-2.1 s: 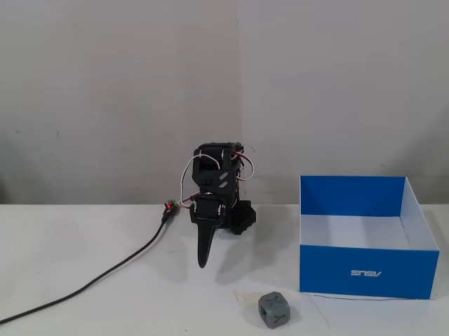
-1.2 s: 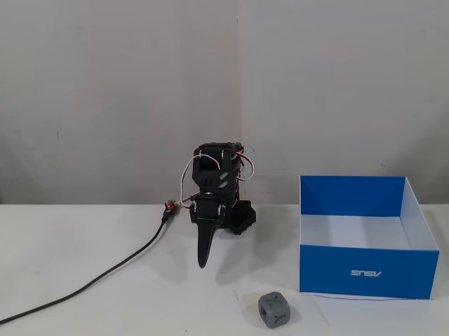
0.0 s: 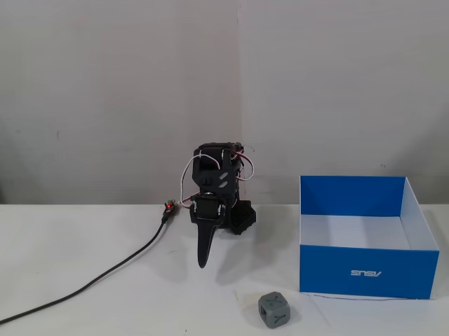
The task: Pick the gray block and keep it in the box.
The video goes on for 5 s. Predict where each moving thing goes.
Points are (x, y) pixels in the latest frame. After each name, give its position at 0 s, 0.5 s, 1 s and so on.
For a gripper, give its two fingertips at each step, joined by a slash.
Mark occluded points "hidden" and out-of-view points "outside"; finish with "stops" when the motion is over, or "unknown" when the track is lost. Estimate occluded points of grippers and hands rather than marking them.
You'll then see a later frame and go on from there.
gripper: (206, 269)/(206, 269) (206, 269)/(206, 269) (225, 268)/(225, 268) (236, 258)/(236, 258) (240, 257)/(240, 257) (253, 263)/(255, 264) (261, 274)/(274, 284) (265, 290)/(281, 304) (269, 297)/(286, 312) (268, 303)/(283, 318) (270, 307)/(280, 315)

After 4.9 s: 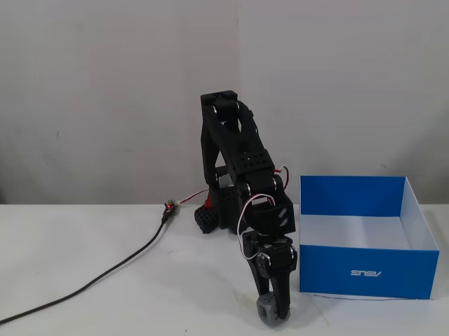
gray block: (273, 309) (275, 299) (303, 239) (337, 187) (355, 175) (362, 194) (365, 224) (365, 237) stops
gripper: (270, 307)/(279, 315) (272, 299)/(282, 307) (299, 247)/(311, 249) (333, 187)/(348, 183) (349, 181)/(364, 176) (351, 195)/(367, 191) (351, 205)/(375, 199) (332, 209)/(337, 209) (321, 178)/(324, 177) (265, 180)/(265, 180) (226, 202)/(226, 202)

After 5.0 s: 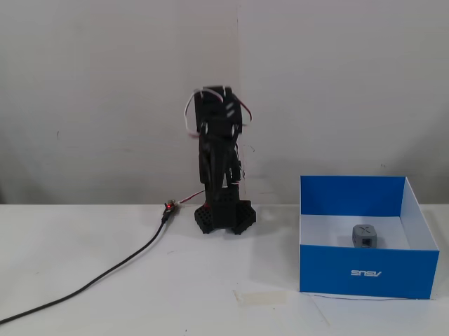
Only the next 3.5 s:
gripper: (226, 202)/(226, 202) (210, 238)/(210, 238) (209, 261)/(209, 261) (209, 270)/(209, 270) stops

